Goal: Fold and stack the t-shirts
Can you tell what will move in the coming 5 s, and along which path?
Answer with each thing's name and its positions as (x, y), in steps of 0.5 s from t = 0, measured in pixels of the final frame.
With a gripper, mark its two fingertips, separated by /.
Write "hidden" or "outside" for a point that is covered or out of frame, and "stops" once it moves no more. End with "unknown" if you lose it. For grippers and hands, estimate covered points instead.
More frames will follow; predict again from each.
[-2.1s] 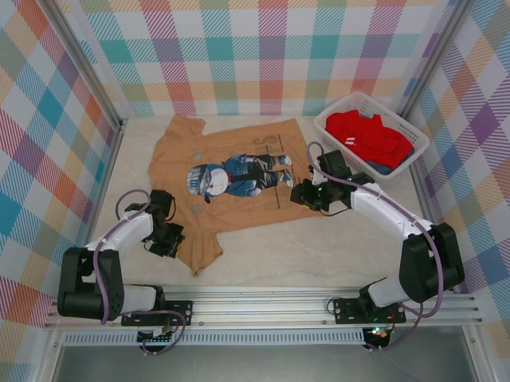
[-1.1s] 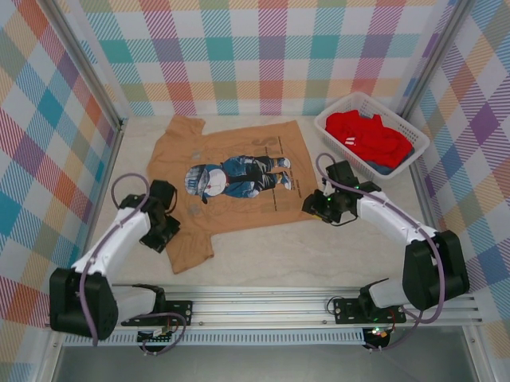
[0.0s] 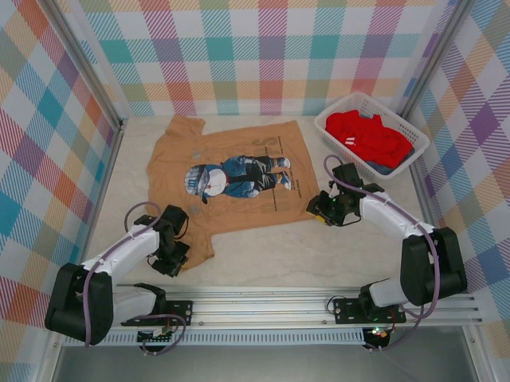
tan printed t-shirt: (224, 184) (224, 184) (224, 184) (224, 184) (224, 184) (225, 186) (227, 191) (229, 195) (230, 193) (230, 188) (231, 183)
robot's left gripper: (179, 271)/(180, 269) (178, 270)/(188, 259) (170, 275)/(178, 266) (175, 262)/(176, 262) (171, 261)/(171, 261) (171, 259)/(171, 259) (172, 258)/(172, 258) (168, 264)/(168, 264) (166, 262)/(166, 262) (172, 210)/(172, 209) (168, 181)/(168, 181)
robot's right gripper: (309, 212)/(316, 217) (309, 213)/(316, 218) (309, 213)/(316, 218) (319, 207)/(327, 213) (318, 213)/(323, 218) (321, 211)/(327, 217) (323, 217)/(324, 218) (327, 215)/(327, 215) (332, 237)/(332, 237) (326, 205)/(326, 205) (324, 193)/(324, 193)

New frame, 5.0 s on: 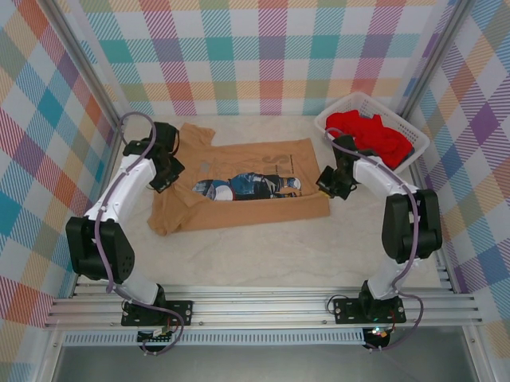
robot's left gripper: (168, 180)/(168, 180) (165, 176)/(165, 176) (163, 171)/(163, 171) (167, 167)/(167, 167) (156, 172)/(172, 164) (157, 222)/(169, 213) (164, 219)/(168, 217) (157, 218)/(157, 218) (145, 221)/(155, 217) (158, 234)/(165, 229) (159, 239)/(163, 235)
robot's right gripper: (324, 193)/(324, 193) (322, 189)/(322, 189) (320, 184)/(320, 184) (320, 184)/(320, 184) (314, 180)/(322, 186) (310, 194)/(318, 200) (309, 198)/(318, 204) stops

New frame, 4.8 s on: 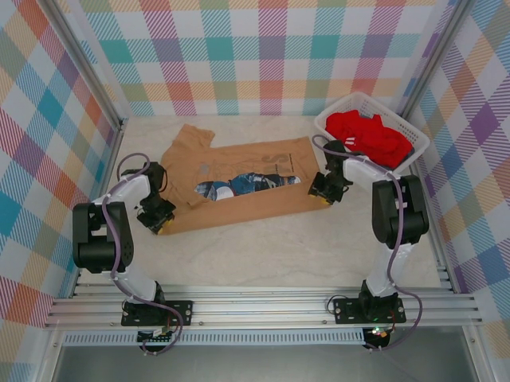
tan printed t-shirt: (231, 181) (235, 193) (238, 204) (238, 206) (238, 206) (238, 206) (238, 206) (238, 206) (238, 206) (241, 208) (246, 210)
robot's left gripper: (160, 231)/(166, 226) (156, 243)/(160, 239) (151, 261)/(158, 254) (182, 235)/(189, 225) (191, 231)/(193, 227) (202, 210)/(202, 210) (209, 206)/(219, 203) (185, 210)/(191, 205) (183, 220)/(188, 216) (184, 219)/(188, 216) (191, 221)/(196, 217)
robot's right gripper: (313, 196)/(321, 200) (314, 204)/(322, 208) (321, 231)/(331, 237) (307, 202)/(318, 208) (304, 201)/(314, 207) (304, 200)/(314, 206) (303, 200)/(313, 207) (310, 204)/(317, 209) (318, 217)/(325, 221) (326, 225)/(330, 228) (334, 234)/(339, 238)

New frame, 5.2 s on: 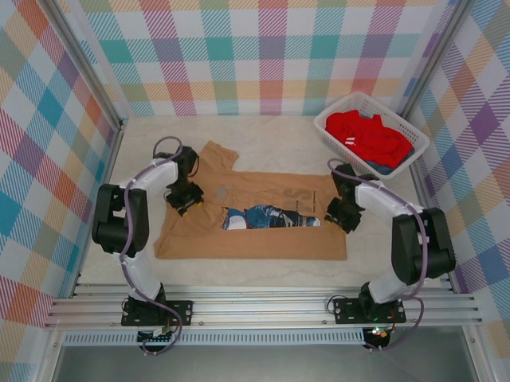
tan printed t-shirt: (248, 212) (248, 212) (238, 212) (224, 212) (224, 212) (224, 212) (224, 212) (224, 212) (224, 212) (224, 213) (225, 219)
robot's left gripper: (187, 213)/(196, 207) (187, 184)/(192, 180) (172, 212)/(176, 208) (153, 207)/(160, 202) (171, 152)/(178, 145) (185, 141)/(192, 134) (188, 140)/(196, 136) (191, 144)/(196, 141) (192, 144)/(192, 144) (174, 135)/(174, 135) (154, 182)/(154, 182)
robot's right gripper: (332, 223)/(341, 229) (317, 181)/(326, 186) (308, 187)/(317, 192) (306, 175)/(314, 179) (309, 170)/(316, 172) (312, 171)/(313, 171) (310, 172)/(310, 172) (310, 173)/(310, 173) (308, 173)/(308, 173) (308, 169)/(308, 169) (313, 186)/(313, 186)

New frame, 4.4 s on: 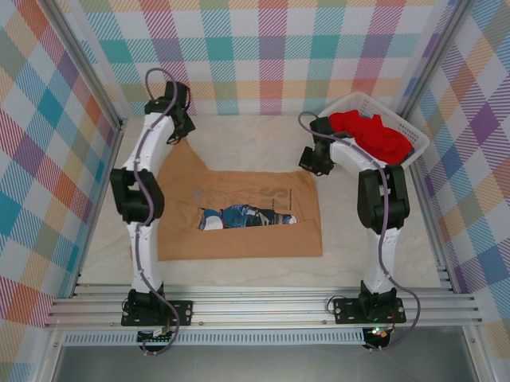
tan printed t-shirt: (224, 212) (225, 218) (226, 224) (226, 229) stops
robot's left gripper: (179, 134)/(179, 134) (159, 173)/(159, 173) (147, 219)/(147, 219) (143, 219)/(143, 219) (143, 220)/(143, 220) (141, 222)/(145, 220) (150, 211)/(156, 207) (145, 212)/(150, 208) (140, 196)/(145, 190) (154, 199)/(156, 196) (152, 195)/(152, 195)
robot's right gripper: (307, 169)/(307, 169) (312, 181)/(312, 181) (315, 203)/(315, 203) (317, 205)/(317, 205) (317, 216)/(318, 217) (318, 216)/(322, 218) (308, 207)/(310, 208) (311, 226)/(312, 226) (311, 208)/(315, 210) stops

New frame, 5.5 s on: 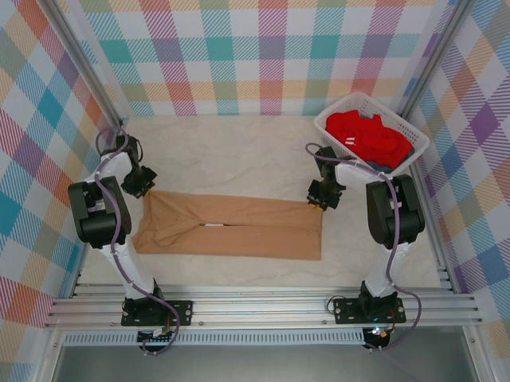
robot's left gripper: (147, 192)/(148, 191) (147, 201)/(154, 195) (147, 219)/(152, 215) (150, 219)/(154, 215) (153, 224)/(157, 220) (157, 226)/(160, 224) (156, 222)/(157, 222) (151, 213)/(151, 213) (154, 218)/(155, 217) (156, 219)/(158, 218) (156, 215)/(158, 214)

